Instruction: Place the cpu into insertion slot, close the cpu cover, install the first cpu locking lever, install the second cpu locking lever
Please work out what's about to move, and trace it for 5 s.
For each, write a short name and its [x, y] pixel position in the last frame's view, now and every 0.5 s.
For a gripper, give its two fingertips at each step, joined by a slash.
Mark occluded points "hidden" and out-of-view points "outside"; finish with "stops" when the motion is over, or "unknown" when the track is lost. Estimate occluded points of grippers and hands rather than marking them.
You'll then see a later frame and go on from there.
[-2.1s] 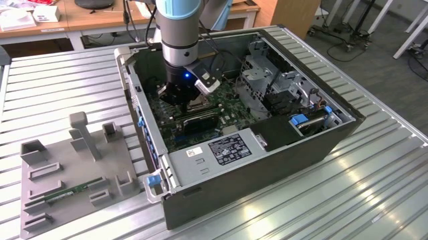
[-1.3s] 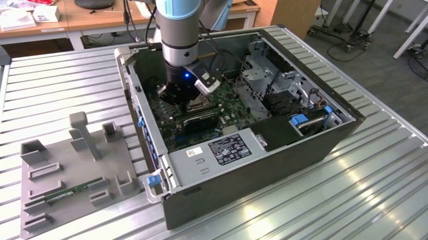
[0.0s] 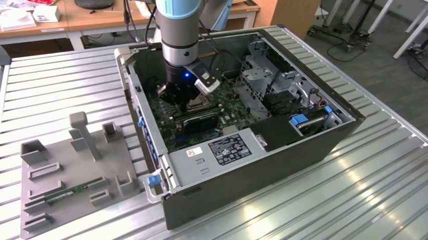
gripper: [184, 112]/[184, 112] [184, 111]/[184, 111] [184, 110]/[184, 110] [184, 108]/[184, 108] [184, 106]/[184, 106] [184, 104]/[184, 104] [185, 101]/[185, 101] [185, 99]/[185, 99] [186, 98]/[185, 98] [190, 97]/[190, 97] [192, 98]/[191, 98]

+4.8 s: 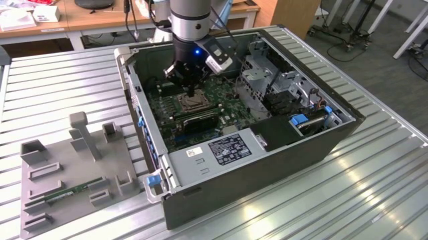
gripper: [191, 98]/[191, 98] [192, 99]/[192, 99] [192, 101]/[192, 101] [192, 102]/[192, 102] [191, 102]/[191, 102] [191, 104]/[190, 104] [190, 106]/[190, 106] [189, 108]/[189, 108] [189, 109]/[189, 109] [188, 110]/[188, 110] [187, 112]/[187, 112]

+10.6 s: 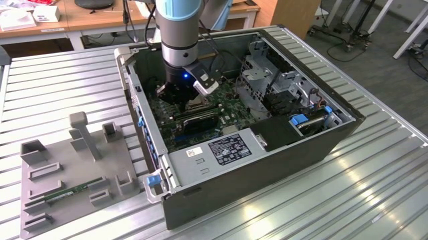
gripper: [183, 111]/[183, 112] [183, 110]/[183, 110] [183, 107]/[183, 107] [183, 104]/[183, 104] [183, 100]/[183, 100] [183, 100]/[183, 100] [188, 98]/[188, 98] [190, 98]/[190, 98] [191, 99]/[191, 99] [192, 101]/[191, 101] [191, 103]/[191, 103]

